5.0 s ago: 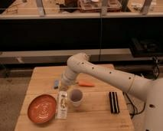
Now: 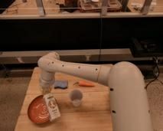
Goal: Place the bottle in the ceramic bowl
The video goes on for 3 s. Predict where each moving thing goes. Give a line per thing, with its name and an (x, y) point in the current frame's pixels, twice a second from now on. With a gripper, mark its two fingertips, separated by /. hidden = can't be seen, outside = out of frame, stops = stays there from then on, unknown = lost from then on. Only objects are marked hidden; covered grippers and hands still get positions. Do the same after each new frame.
white labeled bottle: (51, 106) (51, 107) (50, 106) (47, 104) (45, 103) (42, 102) (41, 102)
robot's right gripper: (43, 95)/(42, 95) (43, 95)/(41, 96) (42, 94)/(40, 94) (39, 93)/(38, 93) (36, 92)/(35, 93) (35, 92)/(33, 93) (34, 92)/(31, 93)

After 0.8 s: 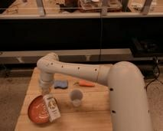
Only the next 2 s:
white labeled bottle: (51, 107) (48, 104) (46, 103) (43, 102) (42, 102)
robot's right gripper: (42, 95)/(41, 96) (39, 94)/(38, 94) (37, 93)/(36, 93) (35, 92)/(34, 93) (33, 92)/(32, 93)

